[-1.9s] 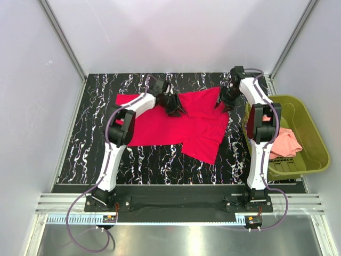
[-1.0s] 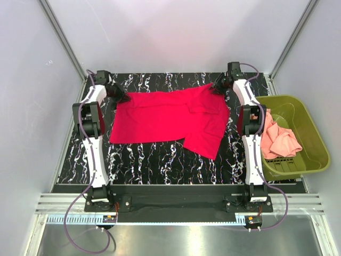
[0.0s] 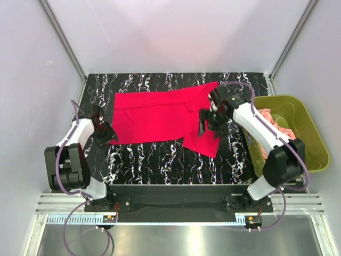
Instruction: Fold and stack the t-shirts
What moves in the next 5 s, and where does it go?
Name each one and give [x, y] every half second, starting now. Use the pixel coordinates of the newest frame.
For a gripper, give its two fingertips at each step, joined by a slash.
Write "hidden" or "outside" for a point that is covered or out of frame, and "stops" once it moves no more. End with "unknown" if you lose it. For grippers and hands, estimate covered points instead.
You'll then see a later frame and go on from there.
robot's left gripper: [110, 148]/[118, 142] [107, 145]/[113, 140] [111, 142]/[111, 142] [109, 143]/[109, 143] [109, 143]/[109, 143] [109, 143]/[109, 143] [107, 149]/[107, 149] [105, 136]/[105, 136] [107, 123]/[107, 123] [110, 119]/[110, 119] [110, 117]/[110, 117]
robot's right gripper: [198, 136]/[213, 138] [205, 151]/[220, 154] [205, 154]/[220, 159] [206, 157]/[214, 161] [209, 155]/[217, 160] [212, 155]/[215, 157] [216, 163]/[216, 163] [216, 139]/[216, 139] [217, 114]/[217, 114] [214, 102]/[214, 102] [213, 100]/[213, 100]

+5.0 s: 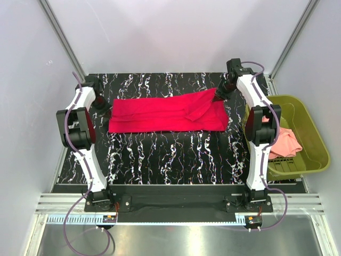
robot's left gripper: [110, 118]/[110, 118] [110, 116]/[110, 116] [110, 116]/[110, 116] [110, 116]/[110, 116] [108, 114]/[112, 111] [102, 113]/[111, 107] [121, 130]/[125, 127] [121, 127]/[125, 124] stops
robot's right gripper: [213, 100]/[213, 100] [213, 98]/[213, 98] [218, 100]/[218, 100] [218, 97]/[218, 97] [215, 97]/[216, 98] [213, 90]/[221, 97] [191, 112]/[198, 117] [191, 111]/[197, 115] [191, 112]/[196, 116] [181, 84]/[186, 90] [194, 101]/[200, 106]

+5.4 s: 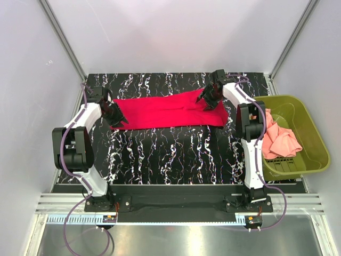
robot's left gripper: [124, 126]/[128, 123] [125, 127]/[129, 125] [126, 129]/[130, 126] [127, 130]/[131, 127] [127, 130]/[131, 127] [127, 130]/[131, 127] [127, 130]/[131, 127] [127, 132]/[131, 129] [127, 133]/[131, 130] [122, 123]/[130, 119] [116, 130]/[123, 128]
robot's right gripper: [196, 102]/[203, 110] [191, 90]/[197, 98] [191, 83]/[196, 89] [183, 95]/[188, 98] [185, 101]/[191, 103] [186, 102]/[189, 103] [188, 102]/[188, 102] [184, 98]/[184, 98] [178, 95]/[180, 96] [185, 94]/[197, 97] [197, 114]/[212, 118]

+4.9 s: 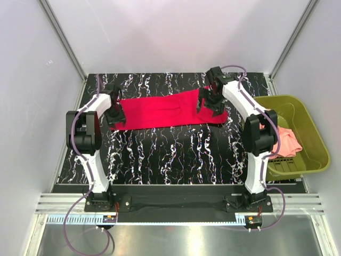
red t-shirt: [172, 109] [172, 109] [172, 109] [172, 109] [172, 116] [174, 125] [176, 134] [173, 132] [173, 126] stops
robot's left gripper: [116, 129]/[123, 127] [126, 156]/[132, 153] [120, 125]/[130, 121] [114, 128]/[123, 125] [125, 147]/[133, 145] [159, 171]/[173, 170] [137, 140]/[152, 140] [125, 147]/[140, 148] [132, 144]/[147, 144] [136, 142]/[150, 141] [143, 121]/[154, 119]
robot's right gripper: [197, 113]/[212, 116] [199, 120]/[214, 125] [197, 121]/[212, 127] [197, 120]/[211, 125] [197, 127]/[212, 132] [200, 125]/[216, 130] [194, 112]/[209, 116] [179, 104]/[194, 105] [186, 87]/[200, 89] [202, 80]/[206, 81] [196, 86]/[200, 88]

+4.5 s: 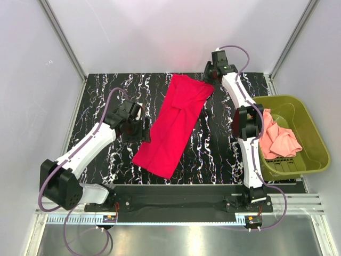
robot's left gripper: [136, 142]/[150, 141] [143, 120]/[154, 118] [140, 132]/[151, 130] [131, 136]/[144, 133] [125, 149]/[137, 145] [129, 158]/[136, 156] [131, 163]/[136, 161] [131, 165]/[135, 162] [131, 165]/[136, 162] [131, 164]/[136, 162] [133, 163]/[134, 163]
robot's right gripper: [201, 80]/[205, 82] [196, 87]/[200, 89] [194, 88]/[198, 89] [191, 85]/[197, 90] [191, 75]/[202, 83] [174, 145]/[184, 149] [171, 162]/[180, 168] [169, 168]/[177, 174] [167, 170]/[175, 176] [165, 172]/[172, 177] [163, 173]/[170, 179]

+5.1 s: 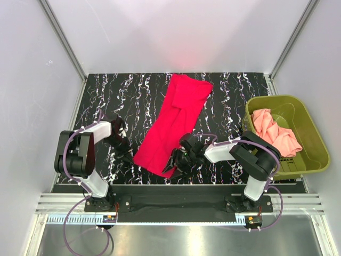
red t-shirt: [173, 126] [173, 126] [178, 132] [181, 124] [183, 116] [184, 114] stops
robot's left gripper: [134, 163]/[134, 163] [134, 161]/[134, 161] [139, 166]/[139, 166] [146, 156]/[146, 156] [161, 123]/[161, 123] [164, 119]/[164, 119] [165, 114]/[165, 114] [160, 109]/[168, 105] [148, 130]/[160, 127] [154, 133]/[162, 131] [158, 140]/[165, 137]
robot's right gripper: [163, 173]/[170, 179] [168, 177]/[168, 177] [183, 186]/[183, 186] [190, 166]/[190, 166] [197, 134]/[197, 134] [199, 127]/[199, 127] [200, 121]/[200, 121] [199, 110]/[206, 116] [201, 127]/[211, 135] [198, 145]/[206, 150] [196, 143]/[202, 148]

